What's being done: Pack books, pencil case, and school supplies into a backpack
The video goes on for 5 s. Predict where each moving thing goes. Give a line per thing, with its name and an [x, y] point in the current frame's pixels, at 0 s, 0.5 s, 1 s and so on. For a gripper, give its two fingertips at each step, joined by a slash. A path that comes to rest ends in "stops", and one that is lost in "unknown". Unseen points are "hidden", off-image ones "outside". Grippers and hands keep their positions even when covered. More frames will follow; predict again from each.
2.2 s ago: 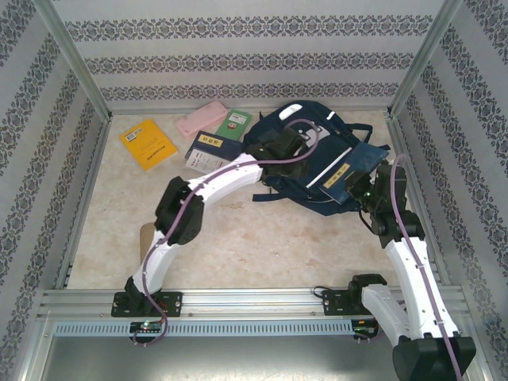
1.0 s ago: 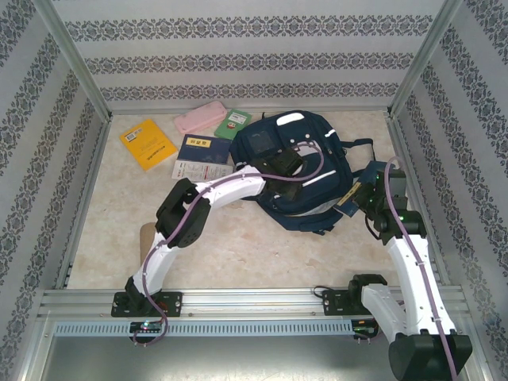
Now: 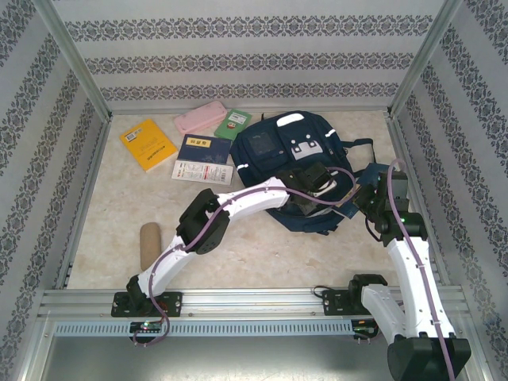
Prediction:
navy backpack: [291, 171] [293, 170] [294, 169] [295, 169] [294, 167] [292, 164] [292, 164] [294, 165] [287, 161] stops
blue book with yellow label: [363, 190] [347, 183] [332, 175] [322, 170] hidden hidden hidden hidden hidden hidden hidden
navy book with yellow label: [204, 152] [204, 152] [204, 152] [204, 152] [202, 153] [198, 153] [198, 153] [198, 153] [198, 153] [198, 153] [195, 160]
flat white stationery package: [202, 172] [202, 172] [202, 172] [202, 172] [201, 173] [197, 174] [197, 174] [197, 174] [197, 174] [197, 174] [187, 182]
left gripper: [317, 208]/[308, 214] [316, 186]/[309, 191] [315, 163]/[310, 168] [313, 148]/[309, 153] [309, 144]/[305, 149] [303, 141]/[299, 145] [304, 141]/[300, 145] [310, 145]/[308, 154] [271, 144]/[268, 155] [217, 154]/[208, 160] [212, 160]/[203, 165]
right gripper: [355, 196]/[358, 201] [341, 188]/[344, 193] [327, 181]/[330, 186] [312, 174]/[315, 179] [299, 169]/[302, 174] [295, 164]/[298, 169] [303, 163]/[306, 171] [324, 167]/[325, 176] [302, 164]/[301, 174] [270, 159]/[268, 171] [259, 159]/[258, 171]

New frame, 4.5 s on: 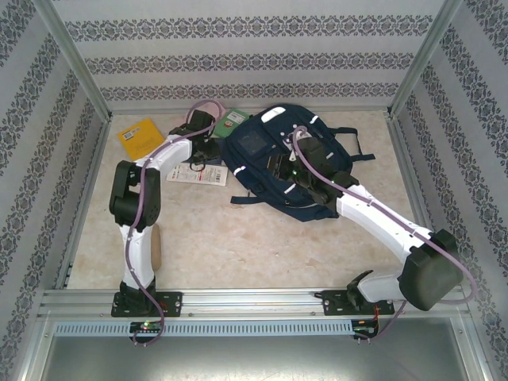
navy book with yellow label: [198, 153] [195, 160] [191, 167] [189, 173] [192, 177] [197, 187] [197, 187] [197, 187] [197, 185] [198, 182] [201, 175]
flat white stationery package: [197, 174] [187, 182] [178, 190] [171, 196] [170, 198] [163, 205] [163, 205] [163, 205] [164, 205] [167, 207] [169, 207]
left gripper: [217, 154]/[208, 160] [212, 160]/[203, 165] [206, 165]/[198, 169] [203, 171]/[195, 174] [208, 177]/[200, 180] [205, 187]/[198, 193] [200, 188]/[194, 194] [194, 189]/[190, 195] [194, 188]/[191, 194] [197, 186]/[195, 191] [202, 181]/[199, 186]
right gripper: [270, 159]/[268, 171] [259, 159]/[258, 171] [248, 159]/[247, 172] [239, 159]/[239, 172] [237, 161]/[237, 174] [228, 169]/[229, 181] [221, 175]/[221, 187] [213, 182]/[214, 192] [210, 183]/[211, 194] [210, 182]/[212, 192] [213, 178]/[216, 187]

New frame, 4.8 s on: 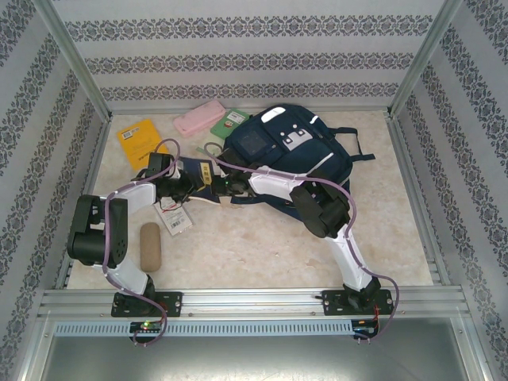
navy book with yellow label: [198, 180] [204, 168] [210, 156] [214, 153] [225, 158] [267, 170] [317, 183] [366, 195] [362, 192] [359, 190] [334, 176]
left gripper: [199, 185]/[197, 190] [206, 176]/[203, 180] [212, 167]/[209, 170] [215, 166]/[212, 169] [225, 173]/[222, 176] [257, 179]/[252, 183] [293, 184]/[287, 190] [329, 190]/[321, 197] [327, 182]/[321, 188] [325, 175]/[321, 179] [317, 161]/[312, 167]
right gripper: [210, 182]/[212, 191] [217, 172]/[221, 181] [223, 162]/[230, 171] [220, 165]/[228, 173] [231, 171]/[235, 176] [268, 182]/[271, 187] [311, 195]/[314, 200] [354, 208]/[357, 213] [351, 205]/[354, 210] [348, 202]/[352, 206] [327, 189]/[330, 194]

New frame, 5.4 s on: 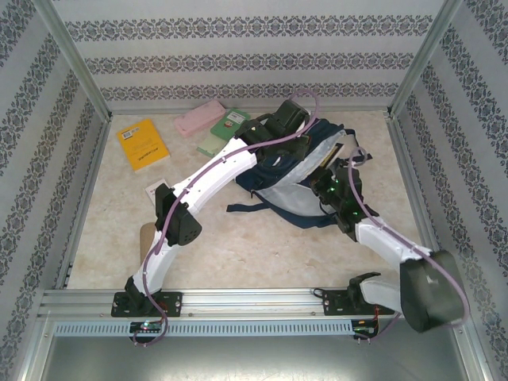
navy backpack: [292, 170] [288, 166] [283, 163] [280, 162] stops
yellow book: [143, 144] [143, 144] [143, 144] [143, 144] [143, 144] [143, 144] [143, 144] [143, 144] [143, 144] [145, 147] [163, 158]
flat white stationery package: [169, 207] [169, 207] [169, 207] [169, 207] [169, 207] [169, 207] [169, 207] [169, 207] [169, 207] [169, 207] [180, 218]
left gripper: [310, 151]/[306, 156] [304, 146]/[300, 151] [298, 140]/[295, 146] [295, 137]/[292, 143] [297, 137]/[295, 144] [264, 135]/[263, 143] [221, 133]/[222, 141] [186, 132]/[186, 141] [163, 135]/[156, 143] [167, 145]/[160, 152] [187, 157]/[180, 164]
right gripper: [310, 179]/[313, 183] [302, 173]/[305, 178] [294, 168]/[297, 173] [291, 166]/[294, 172] [295, 170]/[298, 178] [292, 169]/[294, 178] [288, 166]/[288, 177] [279, 160]/[277, 172] [261, 148]/[259, 161] [251, 152]/[249, 165] [240, 156]/[239, 169]

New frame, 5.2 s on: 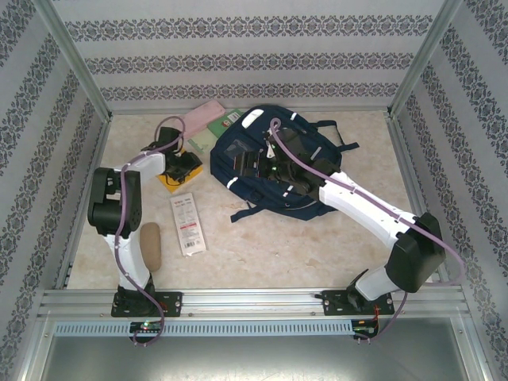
yellow book: [174, 165] [177, 167] [181, 168] [180, 169] [179, 171] [177, 172] [175, 170] [174, 164] [179, 154] [193, 130] [216, 120]
flat white stationery package: [188, 225] [191, 228] [193, 231] stops
left gripper: [198, 163]/[191, 170] [194, 162]/[187, 169] [190, 161]/[183, 168] [186, 166]/[179, 175] [181, 174]/[175, 183] [177, 182]/[171, 190] [177, 179]/[172, 186] [176, 172]/[173, 177] [179, 163]/[176, 168] [189, 144]/[186, 148] [209, 136]/[206, 140]
right gripper: [236, 157]/[235, 171] [217, 155]/[217, 168] [198, 153]/[199, 166] [193, 156]/[194, 169] [190, 161]/[192, 172] [188, 165]/[190, 175] [187, 167]/[188, 177] [185, 167]/[187, 177] [191, 157]/[196, 167] [210, 133]/[220, 144] [220, 125]/[227, 133]

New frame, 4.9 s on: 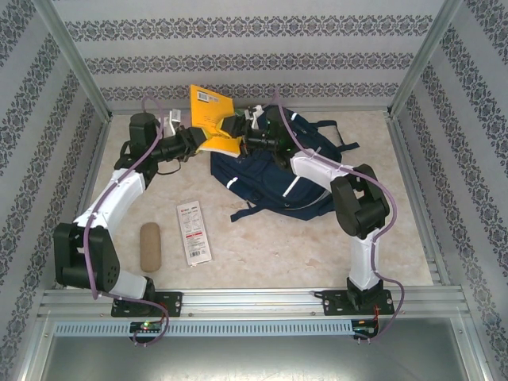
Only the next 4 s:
yellow book: [215, 121] [223, 119] [266, 136] [314, 156] [360, 175] [360, 178] [357, 177] [335, 162] hidden
left gripper: [208, 136]/[205, 140] [215, 136]/[212, 140] [248, 149]/[243, 154] [286, 164]/[278, 170] [321, 178]/[311, 185] [324, 191]/[316, 197] [321, 179]/[315, 184] [307, 152]/[304, 157] [302, 141]/[299, 147]
right gripper: [218, 125]/[226, 133] [231, 127]/[235, 131] [268, 144]/[271, 148] [309, 164]/[313, 169] [348, 183]/[351, 188] [348, 186]/[351, 191] [346, 185]/[349, 190] [326, 169]/[329, 174] [305, 166]/[308, 170]

